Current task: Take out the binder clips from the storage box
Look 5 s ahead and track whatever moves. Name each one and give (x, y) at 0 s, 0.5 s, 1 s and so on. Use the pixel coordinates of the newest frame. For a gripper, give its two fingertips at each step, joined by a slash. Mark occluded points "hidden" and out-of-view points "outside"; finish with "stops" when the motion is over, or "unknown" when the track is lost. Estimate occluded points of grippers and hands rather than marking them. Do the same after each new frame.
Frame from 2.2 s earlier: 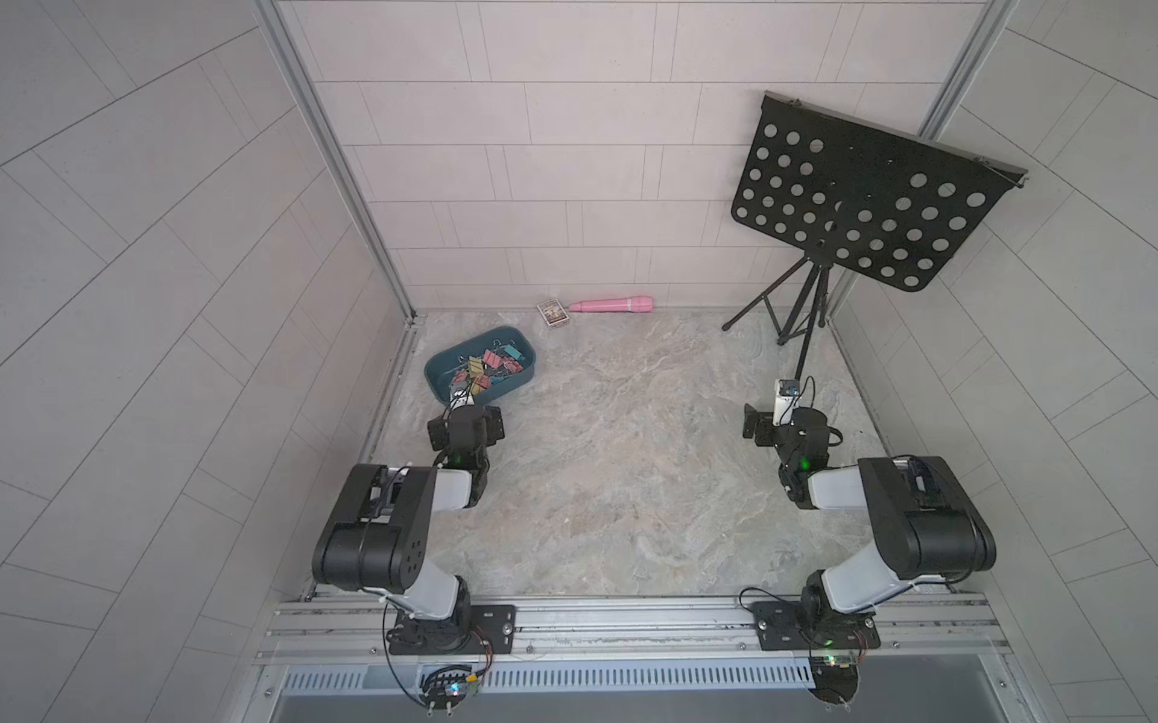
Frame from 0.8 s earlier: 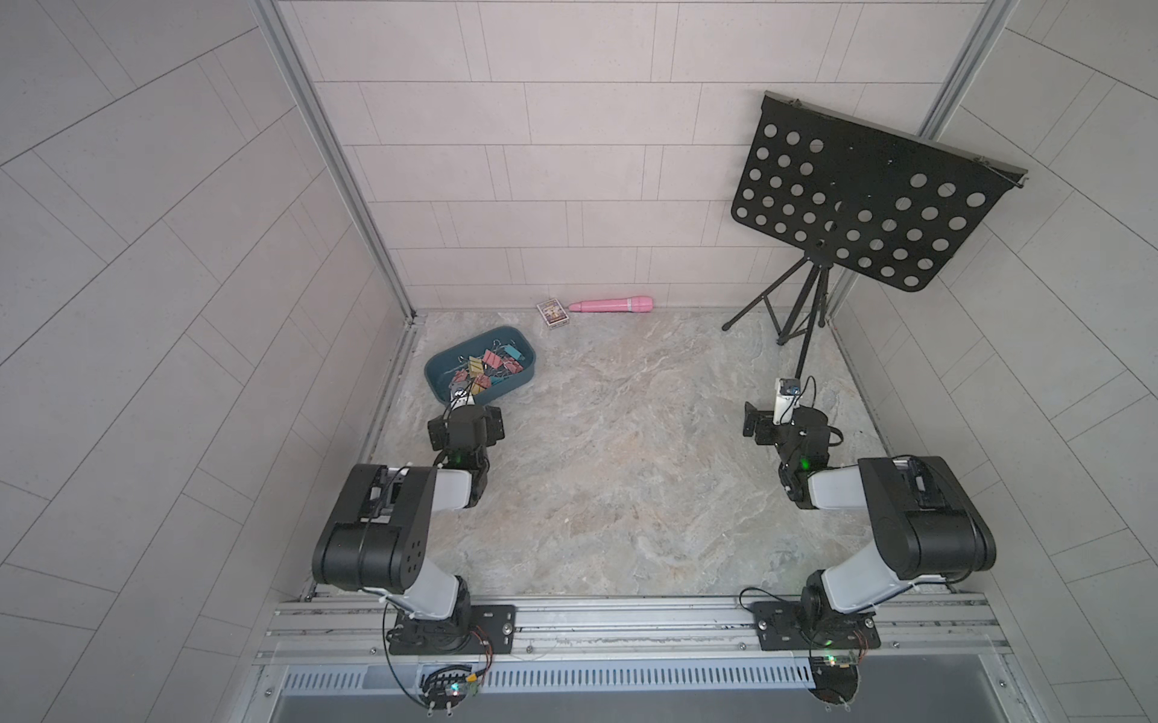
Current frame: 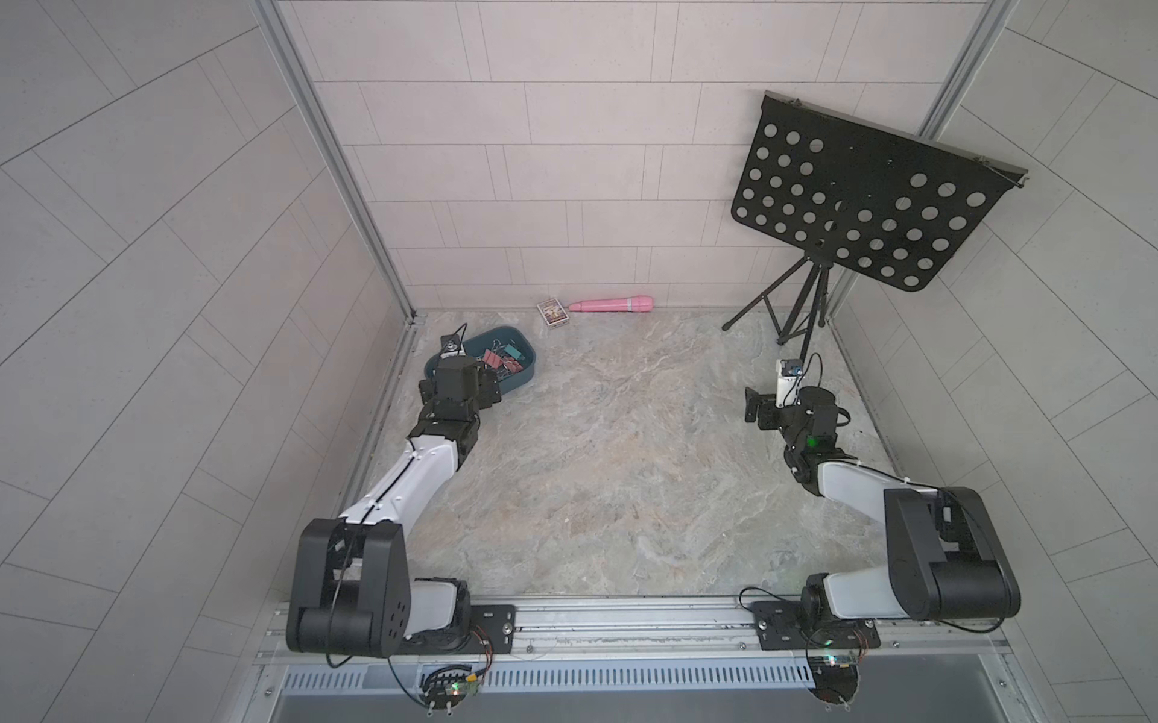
teal storage box: (481, 369) (481, 369) (481, 369) (481, 369) (481, 369) (487, 373) (514, 385) (542, 398) (567, 411) (587, 418) (590, 419)
pink binder clip: (492, 360) (492, 360) (492, 360) (492, 360) (492, 360) (499, 364) (530, 377) (559, 391) (584, 405) (600, 412) (603, 412)
pink binder clip: hidden (481, 380) (481, 380) (481, 380) (481, 380) (486, 384) (512, 396) (539, 410) (564, 424) (581, 432) (584, 432)
teal binder clip: (512, 352) (512, 352) (512, 352) (512, 352) (512, 352) (521, 358) (552, 374) (582, 391) (607, 406) (625, 414) (628, 414)
left gripper: (425, 385)/(494, 376) (414, 374)/(473, 368) (424, 381)/(457, 375) (429, 392)/(446, 384) (430, 397)/(442, 389) (435, 401)/(446, 395) (461, 404)/(472, 399) (490, 412)/(501, 409) (516, 424)/(527, 422) (536, 430)/(547, 428) (538, 429)/(549, 427)
right gripper: (746, 419)/(747, 390) (725, 408)/(719, 381) (709, 416)/(699, 389) (704, 421)/(693, 393) (705, 421)/(694, 394) (707, 423)/(696, 394) (709, 424)/(698, 396) (710, 426)/(698, 399) (711, 429)/(698, 402) (708, 431)/(695, 404) (690, 422)/(675, 397)

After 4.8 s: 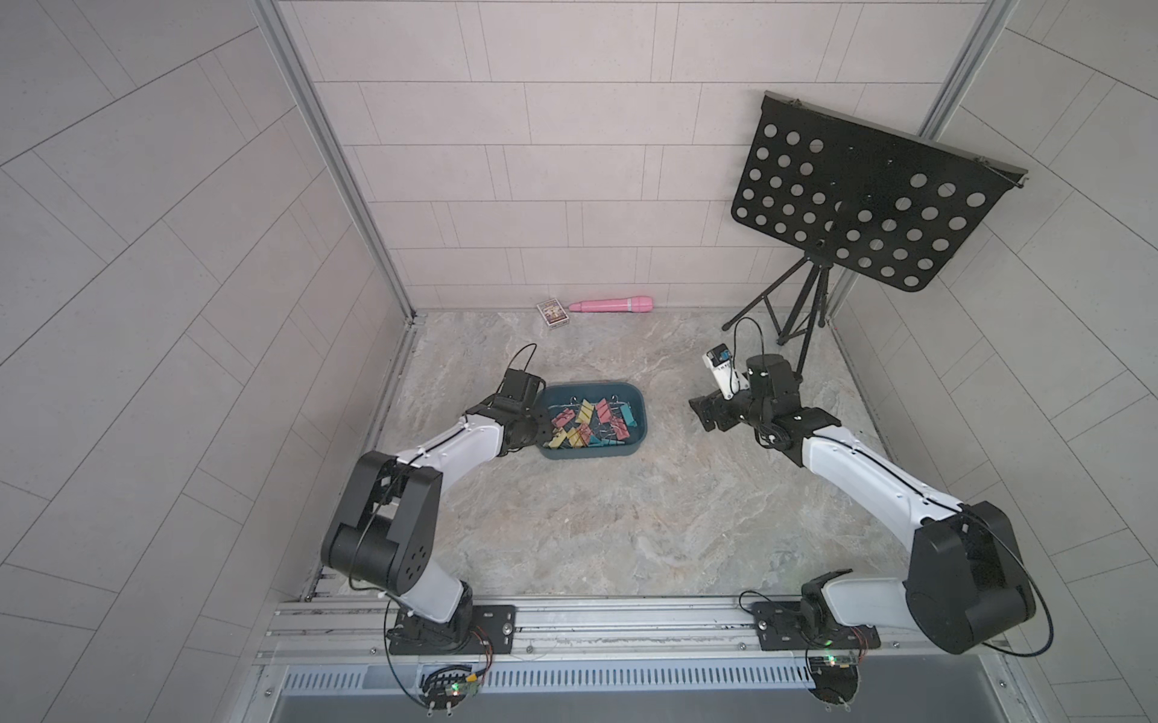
pink binder clip: (603, 412) (603, 412) (603, 412) (605, 412) (605, 412) (606, 412) (608, 416) (608, 414) (603, 398) (628, 378) (668, 369)
right gripper: (704, 428)/(689, 403) (669, 412)/(653, 389) (640, 408)/(627, 388) (627, 407)/(617, 391) (626, 409)/(616, 394) (624, 410)/(615, 396) (621, 408)/(613, 399) (617, 405)/(612, 399) (612, 387)/(606, 381) (639, 369)/(635, 361) (681, 361)/(678, 354)

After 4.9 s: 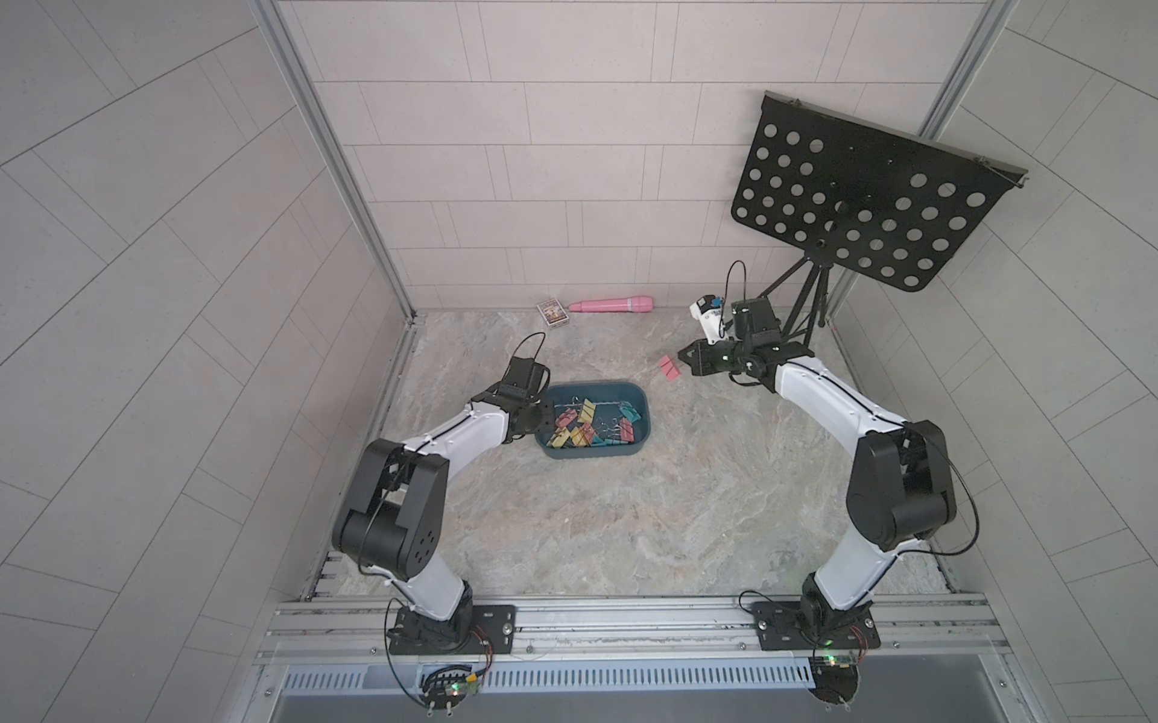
right gripper: (680, 360)/(678, 352) (682, 369)/(678, 361) (678, 372)/(675, 367) (684, 373)/(681, 365) (685, 374)/(682, 366) (687, 375)/(683, 368) (689, 376)/(686, 369) (685, 374)/(681, 366) (639, 376)/(633, 367) (610, 396)/(604, 387) (596, 414)/(588, 405)

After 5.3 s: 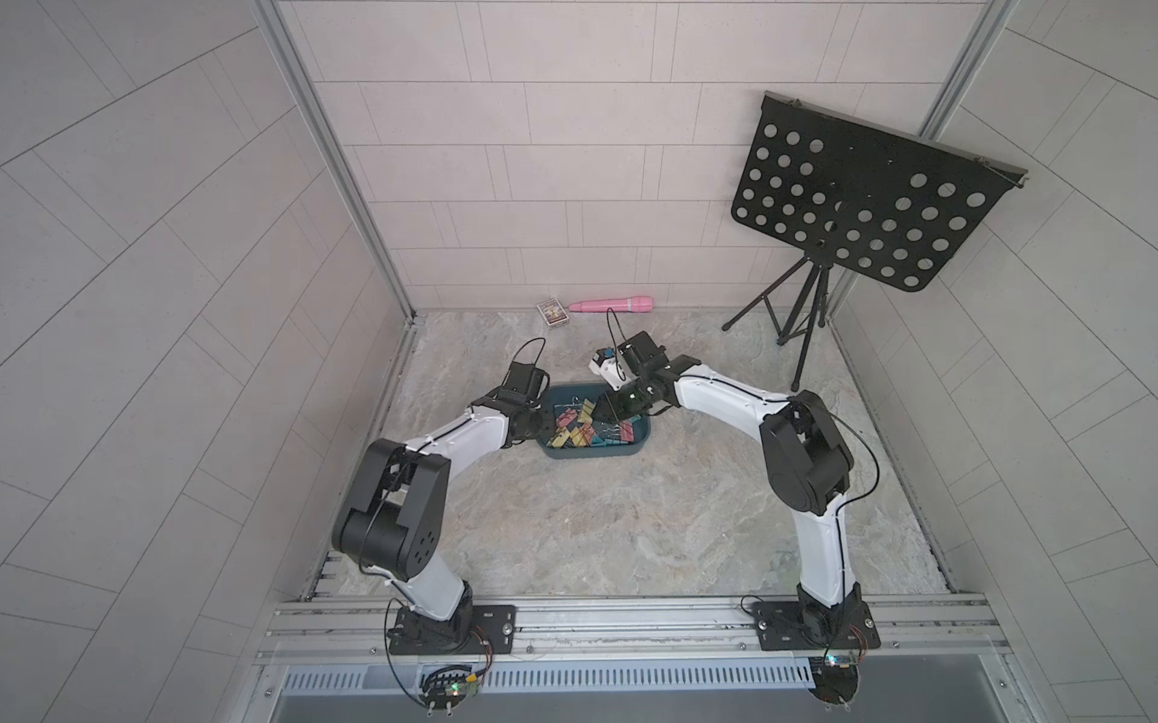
pink binder clip: (588, 432) (588, 432) (586, 432) (590, 428) (593, 410) (626, 393) (656, 388) (669, 391) (670, 395) (673, 399) (675, 403)
right gripper: (599, 423)/(592, 414) (601, 427)/(593, 419) (599, 427)/(595, 421) (599, 421)/(595, 416) (606, 403)/(603, 396) (638, 388)/(635, 381) (669, 386)/(667, 380) (682, 389)/(679, 384) (683, 393)/(681, 388) (688, 397)/(684, 392) (689, 401)/(686, 396)

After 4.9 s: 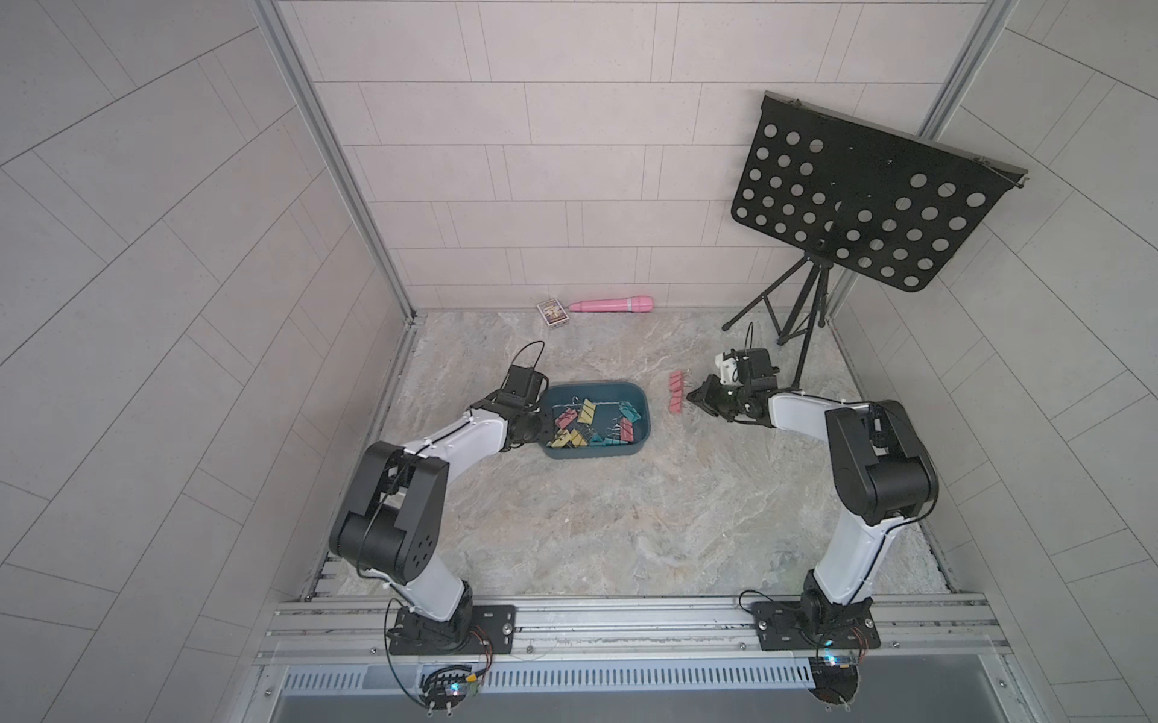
right gripper: (689, 401)/(686, 396) (689, 401)/(685, 395) (689, 398)/(685, 391) (684, 388)/(679, 381) (632, 397)/(626, 388) (623, 411)/(615, 401) (622, 420)/(612, 409) (622, 420)/(613, 411) (622, 418)/(614, 412) (630, 411)/(623, 406) (643, 400)/(635, 395)

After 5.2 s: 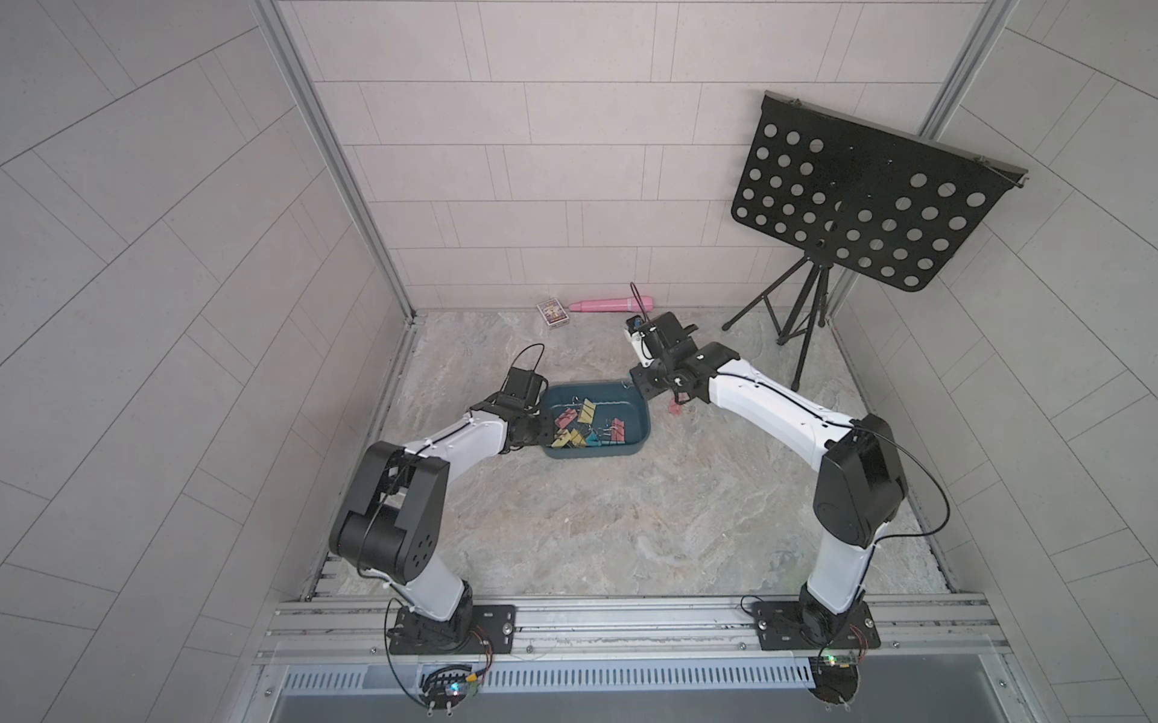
right gripper: (648, 396)/(640, 390) (697, 392)/(689, 387) (713, 394)/(706, 388) (714, 394)/(707, 389) (713, 396)/(706, 390) stops

